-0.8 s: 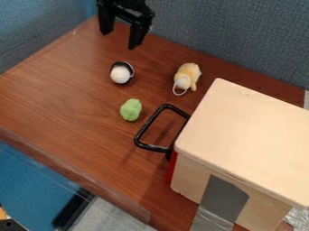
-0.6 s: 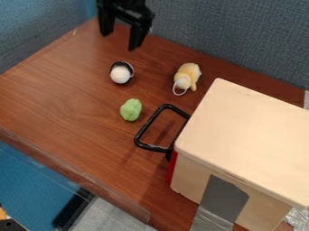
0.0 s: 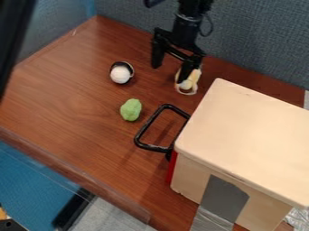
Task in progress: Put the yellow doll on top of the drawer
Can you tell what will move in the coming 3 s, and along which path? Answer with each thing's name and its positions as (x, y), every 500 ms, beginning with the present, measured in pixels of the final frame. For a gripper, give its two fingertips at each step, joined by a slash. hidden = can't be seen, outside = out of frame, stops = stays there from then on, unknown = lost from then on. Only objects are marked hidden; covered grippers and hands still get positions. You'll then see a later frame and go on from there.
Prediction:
yellow plush doll: (188, 77) (190, 72) (191, 68) (191, 65) (206, 74) (225, 86) (244, 97)
black robot gripper: (155, 67)/(180, 82) (169, 68)/(193, 82) (169, 70)/(186, 80) (169, 73)/(179, 78) (178, 85)/(186, 90) (189, 98)/(197, 104) (200, 112)/(208, 119)

